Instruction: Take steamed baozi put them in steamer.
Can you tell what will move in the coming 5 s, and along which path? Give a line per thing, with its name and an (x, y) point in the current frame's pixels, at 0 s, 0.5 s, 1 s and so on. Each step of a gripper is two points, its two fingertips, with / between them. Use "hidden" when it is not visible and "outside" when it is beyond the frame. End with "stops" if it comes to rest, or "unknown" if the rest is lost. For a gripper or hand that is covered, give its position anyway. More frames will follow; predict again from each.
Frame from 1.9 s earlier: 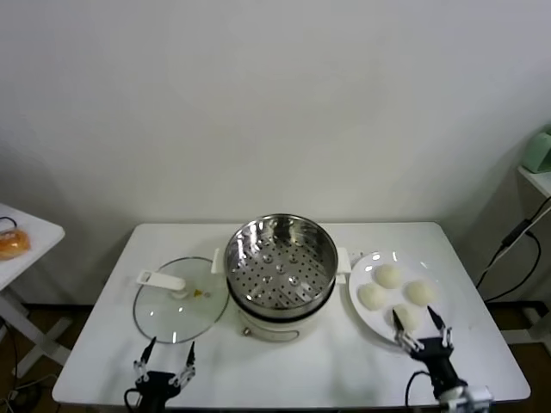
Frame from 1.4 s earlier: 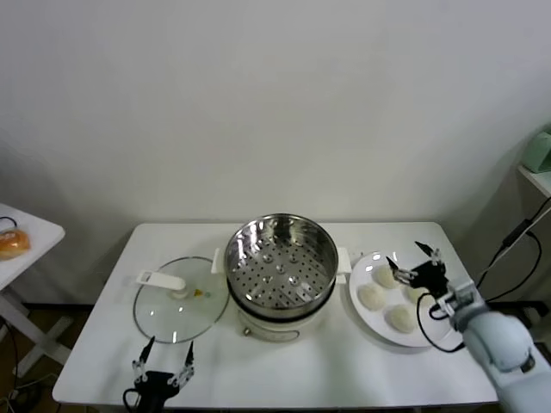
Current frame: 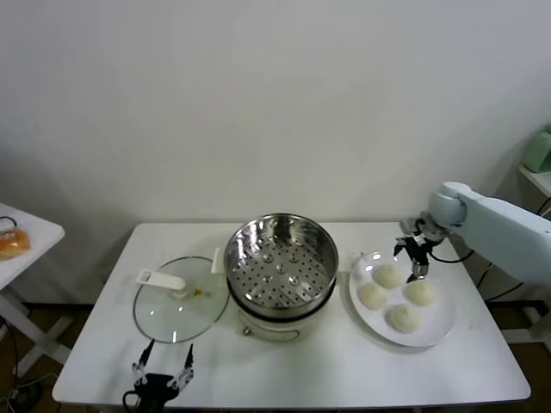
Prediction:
white baozi: (388, 276) (388, 276) (388, 276) (386, 275) (385, 262) (373, 236) (329, 220) (290, 238) (282, 247) stops
robot's right gripper: (395, 258)/(406, 285) (391, 260)/(401, 287) (386, 264)/(395, 290) (384, 268)/(390, 286) (385, 257)/(391, 272) (366, 220)/(377, 236) (311, 214)/(329, 227) (277, 235)/(298, 243) (269, 240)/(290, 248) (265, 233)/(293, 245) (291, 212)/(318, 231)

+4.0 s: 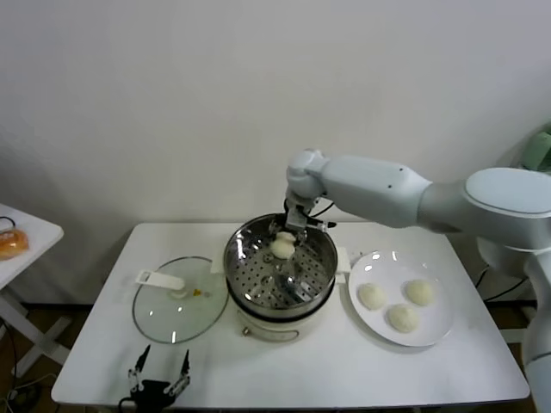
white baozi: (372, 296) (372, 296) (372, 296) (372, 296) (372, 296) (372, 296) (371, 296) (372, 291) (374, 270) (364, 243) (325, 251)
robot's right gripper: (269, 240)/(290, 248) (265, 233)/(293, 245) (291, 212)/(318, 231) (355, 222)/(371, 250) (377, 258)/(387, 288) (371, 278)/(378, 307) (370, 283)/(376, 311) (372, 284)/(377, 307) (380, 262)/(386, 285) (358, 223)/(365, 248) (297, 221)/(304, 247)

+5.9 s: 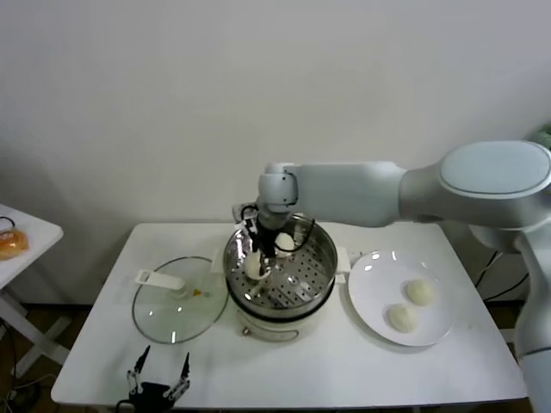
white baozi: (403, 318) (403, 318) (403, 318) (403, 318) (403, 318) (403, 318) (399, 317) (399, 301) (366, 255) (308, 261) (282, 284)
robot's left gripper: (151, 350)/(189, 356) (149, 350)/(187, 356) (148, 352)/(187, 358) (151, 353)/(189, 360) (150, 357)/(188, 363) (150, 358)/(188, 365) stops
robot's right gripper: (252, 255)/(259, 278) (250, 245)/(259, 274) (318, 228)/(331, 258) (388, 263)/(404, 294) (398, 289)/(413, 321) (397, 300)/(411, 332) (396, 307)/(407, 333) (393, 292)/(404, 317) (354, 246)/(374, 270) (290, 251)/(318, 267) (264, 283)/(293, 290)

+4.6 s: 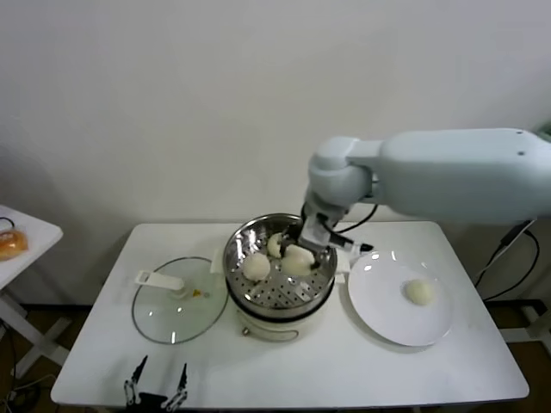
white baozi: (296, 262) (279, 290) stops
white baozi: (419, 293) (419, 293) (419, 293) (419, 293) (419, 293) (419, 293) (419, 293) (418, 292) (415, 286) (407, 264) (370, 232)
robot's left gripper: (148, 360)/(187, 367) (146, 359)/(184, 365) (146, 360)/(184, 366) (146, 360)/(185, 366) (148, 360)/(186, 367) (149, 364)/(187, 371) (149, 371)/(187, 379) (147, 373)/(185, 380) (147, 372)/(185, 379) (148, 370)/(186, 377) (151, 367)/(189, 375)
robot's right gripper: (281, 258)/(310, 272) (262, 285)/(291, 292) (256, 288)/(287, 295) (276, 269)/(311, 280) (347, 252)/(371, 280) (403, 260)/(420, 291) (419, 272)/(433, 301) (416, 277)/(428, 306) (415, 282)/(423, 302) (409, 258)/(418, 279) (374, 219)/(383, 242)

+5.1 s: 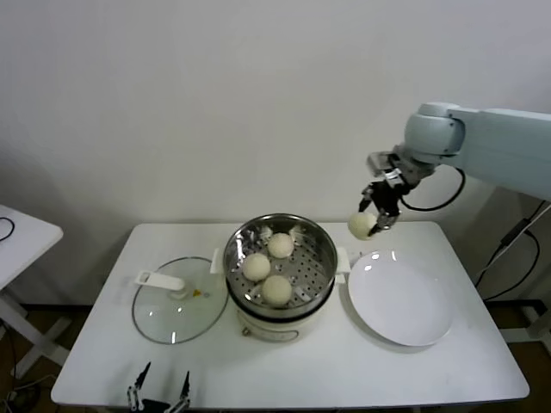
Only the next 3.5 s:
white baozi: (362, 225) (323, 234) (313, 257) (311, 260) (309, 262) stops
robot's right gripper: (363, 217)/(372, 239) (322, 222)/(332, 246) (310, 246)/(320, 268) (306, 252)/(316, 275) (302, 241)/(313, 271) (297, 203)/(297, 236) (331, 187)/(315, 218) (361, 212)/(334, 236)

